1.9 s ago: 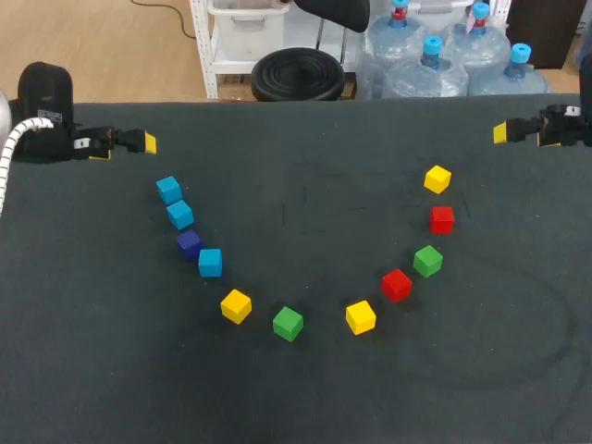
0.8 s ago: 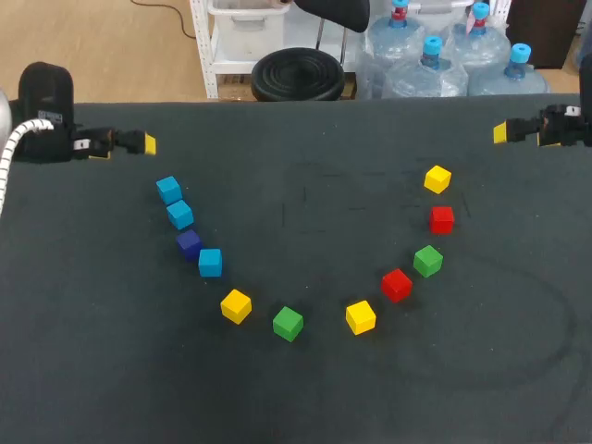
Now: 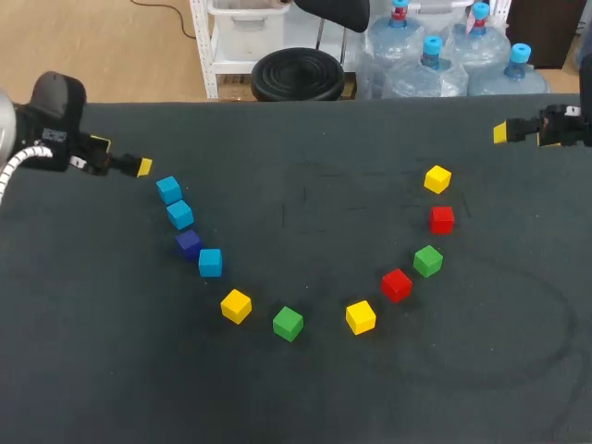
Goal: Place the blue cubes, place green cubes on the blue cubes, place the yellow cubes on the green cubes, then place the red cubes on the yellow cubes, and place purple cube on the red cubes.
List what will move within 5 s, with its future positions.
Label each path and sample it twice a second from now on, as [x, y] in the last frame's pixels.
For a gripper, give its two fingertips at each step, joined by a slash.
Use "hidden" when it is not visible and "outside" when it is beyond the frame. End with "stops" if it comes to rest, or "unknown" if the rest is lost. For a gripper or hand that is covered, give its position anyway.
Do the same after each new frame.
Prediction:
light blue cube: [169, 190] [169, 190] [169, 190] [169, 190] [169, 190] [169, 190] [169, 190] [171, 189] [184, 180] [221, 167] [263, 170]
robot's left gripper: [107, 148]/[146, 167] [108, 143]/[145, 162] [117, 145]/[152, 175] [137, 144]/[163, 181] [143, 153]/[168, 188] [141, 163]/[166, 197] [149, 170]/[169, 197] [160, 180]/[167, 190] [171, 174]/[178, 185] [211, 154]/[215, 167] [261, 156]/[263, 169]

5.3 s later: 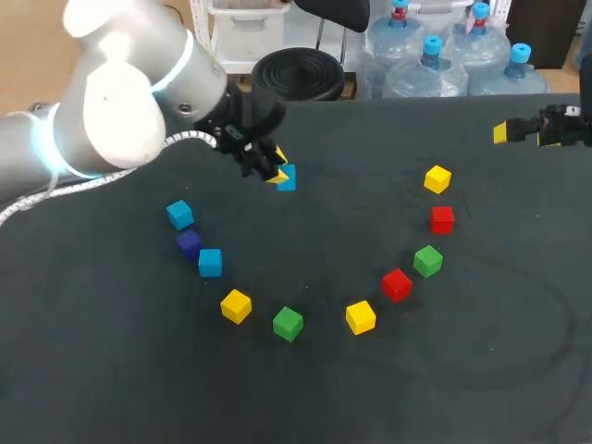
light blue cube: [286, 178] [306, 176] [320, 194] [330, 206] [336, 212] [338, 216] [339, 218] [339, 220] [339, 219] [339, 217] [331, 217]
robot's left gripper: [282, 164]/[283, 177] [301, 163]/[303, 175] [315, 182]/[317, 196] [326, 192]/[328, 205] [332, 199]/[334, 212] [335, 202]/[337, 221] [330, 183]/[336, 223] [330, 191]/[334, 232] [337, 200]/[339, 229] [337, 209]/[338, 222] [329, 208]/[330, 221]

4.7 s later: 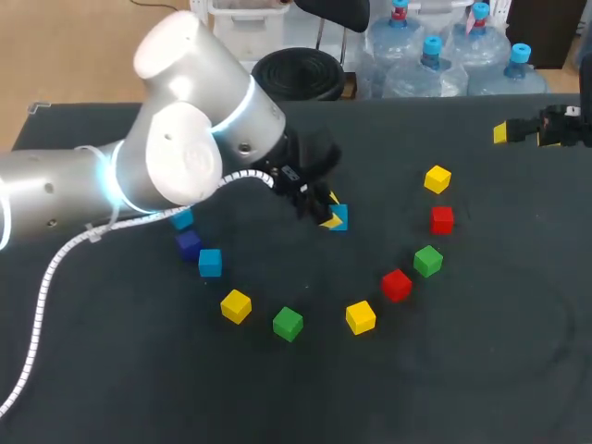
light blue cube: [338, 217] [326, 217] [318, 217] [315, 218] [314, 218] stops
robot's left gripper: [335, 209]/[336, 222] [322, 206]/[324, 219] [315, 209]/[317, 222] [312, 210]/[314, 223] [309, 209]/[311, 222] [308, 210]/[310, 223] [307, 210]/[309, 223] [307, 209]/[309, 223] [305, 197]/[311, 234] [288, 179]/[298, 218] [218, 183]/[241, 219]

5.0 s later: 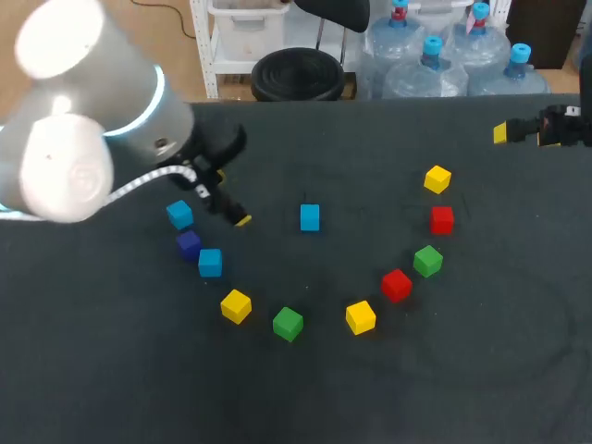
light blue cube: [180, 215] [180, 215] [180, 215] [180, 215] [178, 213] [181, 208] [224, 189] [268, 170] [302, 161] [303, 165] [299, 195]
robot's left gripper: [218, 183]/[241, 219] [174, 189]/[205, 222] [162, 182]/[192, 214] [164, 191]/[188, 217] [170, 202]/[182, 216] [176, 203]/[186, 213] [212, 177]/[219, 190] [262, 158]/[266, 172] [305, 153]/[308, 167] [303, 154]/[306, 167] [296, 184]/[300, 199]

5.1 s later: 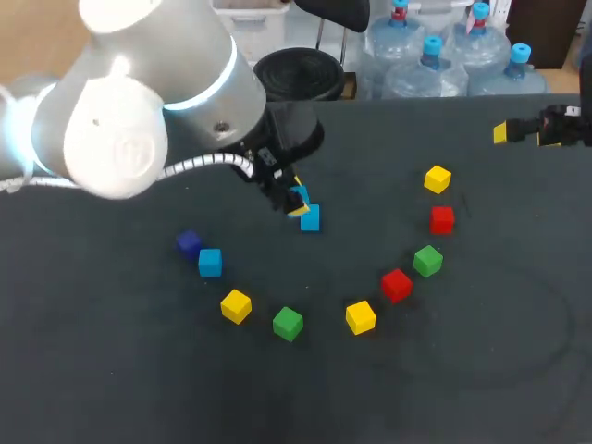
light blue cube: [298, 202] [310, 236] [325, 253] [314, 268] [308, 267] stops
robot's left gripper: [297, 192]/[301, 207] [309, 227]/[313, 243] [326, 245]/[328, 260] [334, 243]/[338, 264] [326, 217]/[335, 261] [288, 190]/[306, 234] [247, 182]/[268, 226] stops
robot's right gripper: [498, 138]/[539, 142] [498, 138]/[539, 142] [498, 138]/[539, 142] [498, 138]/[539, 142] [498, 138]/[539, 142] [498, 138]/[539, 142] [498, 138]/[539, 142] [489, 140]/[530, 135] [459, 181]/[488, 152] [456, 198]/[470, 158] [463, 195]/[465, 161]

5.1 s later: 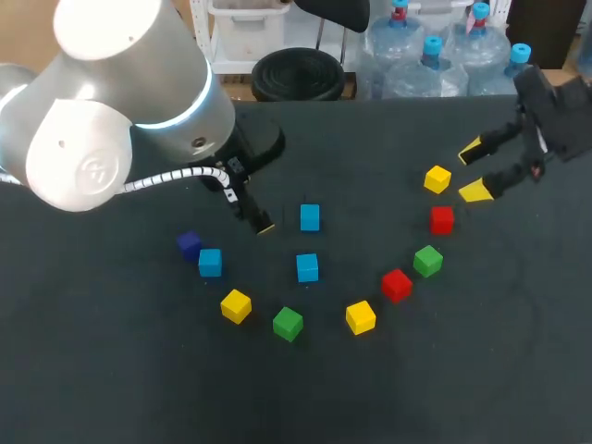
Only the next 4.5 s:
robot's right gripper: [464, 195]/[463, 161] [467, 192]/[459, 163] [440, 202]/[429, 165] [399, 235]/[398, 191] [365, 251]/[362, 206] [334, 269]/[334, 223] [321, 282]/[320, 237] [308, 290]/[307, 246] [311, 282]/[311, 251] [312, 272]/[311, 257]

